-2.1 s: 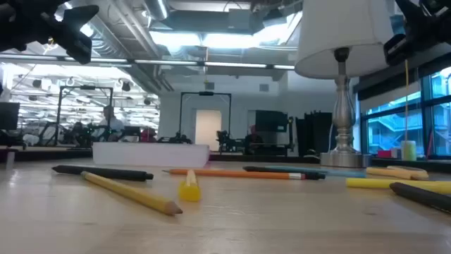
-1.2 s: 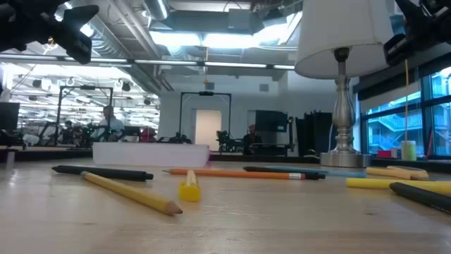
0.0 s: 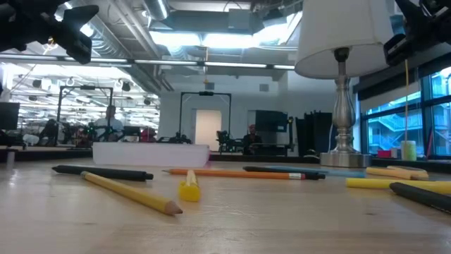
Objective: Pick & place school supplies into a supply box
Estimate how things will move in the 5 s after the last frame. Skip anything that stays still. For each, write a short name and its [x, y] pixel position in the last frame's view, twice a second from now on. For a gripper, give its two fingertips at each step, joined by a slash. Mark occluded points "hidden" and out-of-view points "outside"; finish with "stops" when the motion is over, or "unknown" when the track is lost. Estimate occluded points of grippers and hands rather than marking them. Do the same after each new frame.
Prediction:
black click pen: [103, 173] [103, 173] [103, 173] [103, 173] [103, 173] [103, 173] [103, 173] [103, 173] [109, 172] [111, 152] [145, 102]
robot's left gripper: [97, 9]/outside [97, 9]/outside [105, 15]/outside outside [138, 19]/[127, 5] [106, 119]/[89, 115] [89, 156]/[71, 156] [81, 173]/[62, 174] [81, 174]/[74, 174] [81, 158]/[79, 158] [147, 86]/[146, 85]
robot's right gripper: outside outside/[383, 1] outside/[383, 1] [378, 4]/[370, 15] [375, 13]/[369, 24] [373, 20]/[367, 31] [373, 21]/[366, 32] [372, 21]/[366, 32] [372, 22]/[366, 32] [372, 21]/[366, 32] [367, 27]/[362, 37]

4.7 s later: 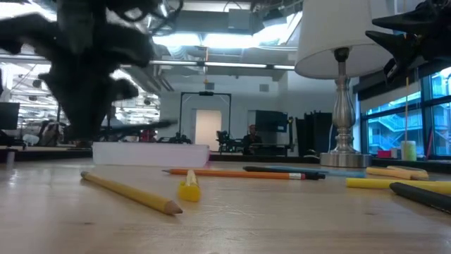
black click pen: [118, 131] [163, 83] [154, 123] [149, 151] [150, 156] [150, 159] [149, 163] stops
robot's left gripper: [92, 134]/[89, 133] [144, 92]/[143, 92] [143, 133]/[143, 133] [134, 156]/[134, 157] [135, 157]/[134, 157] [135, 157]/[134, 157] [136, 156]/[134, 157] [134, 155]/[131, 156] [144, 124]/[141, 124] [187, 61]/[182, 55] [221, 95]/[219, 91]

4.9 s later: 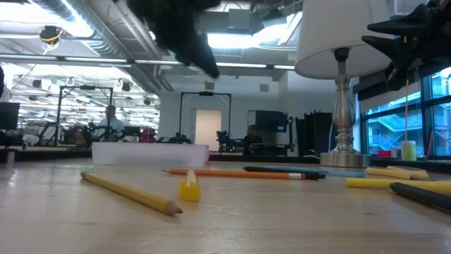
orange mechanical pencil: [241, 174] [241, 174] [241, 174] [241, 174] [241, 174] [240, 174] [240, 174] [241, 174] [243, 174] [242, 167] [217, 140]
robot's left gripper: [217, 78]/[214, 74] [222, 145]/[220, 144] [217, 160]/[216, 160] [212, 163]/[210, 163] [206, 180]/[204, 181] [204, 181]/[204, 181] [204, 181]/[204, 181] [208, 180]/[208, 180] [212, 179]/[212, 179] [213, 165]/[213, 165] [190, 134]/[189, 134]

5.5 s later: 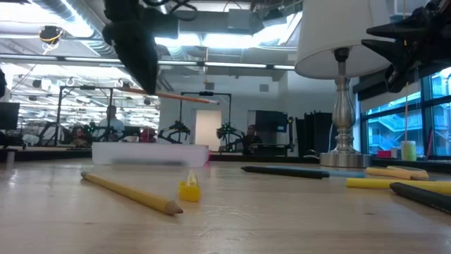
orange mechanical pencil: [168, 96] [156, 135] [153, 146] [149, 158] stops
robot's left gripper: [153, 94]/[152, 94] [141, 131]/[140, 131] [144, 143]/[144, 143] [141, 151]/[140, 151] [141, 151]/[140, 151] [152, 128]/[151, 127] [194, 10]/[193, 3] outside outside stops
robot's right gripper: [367, 31]/[362, 41] [366, 31]/[362, 41] [364, 34]/[360, 44] [364, 34]/[360, 44] [364, 34]/[360, 44] [364, 33]/[360, 43] [379, 11]/[365, 33] outside/[363, 22] [366, 86]/[359, 96] [354, 144]/[351, 148] [353, 178]/[353, 178]

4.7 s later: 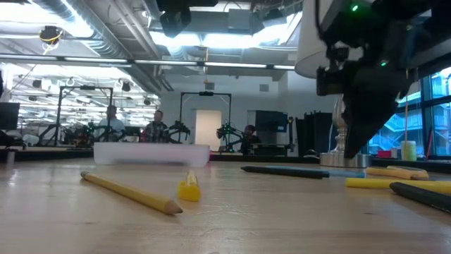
light blue pen: [316, 171] [316, 171] [316, 171] [314, 173] [314, 174] [314, 174] [314, 174] [314, 174] [315, 174] [330, 172] [344, 159]
robot's left gripper: outside outside outside outside [218, 4]/outside [217, 5]/outside [217, 6]/outside [216, 7]/outside [214, 9]/[214, 0] stops
robot's right gripper: [349, 158]/[348, 160] [355, 184]/[355, 183] [358, 185]/[358, 185] [357, 168]/[357, 168] [337, 140]/[337, 142] [309, 120]/[311, 133] [290, 108]/[294, 121] [284, 145]/[292, 149] [285, 176]/[293, 176] [290, 180]/[292, 179] [295, 169]/[296, 169]

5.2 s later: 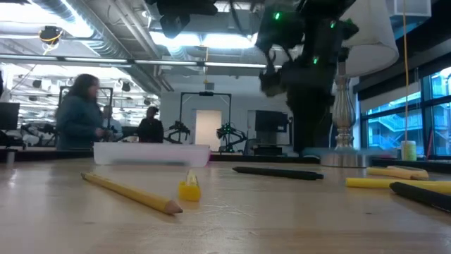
light blue pen: [348, 152] hidden hidden hidden hidden hidden hidden hidden hidden hidden [159, 87]
robot's left gripper: [215, 10]/[214, 0] [227, 1]/outside outside outside outside outside outside outside outside outside [156, 102]/[157, 101]
robot's right gripper: [297, 152]/[298, 152] [276, 24]/[276, 27] outside outside outside outside outside outside outside outside [277, 7]/[277, 30]

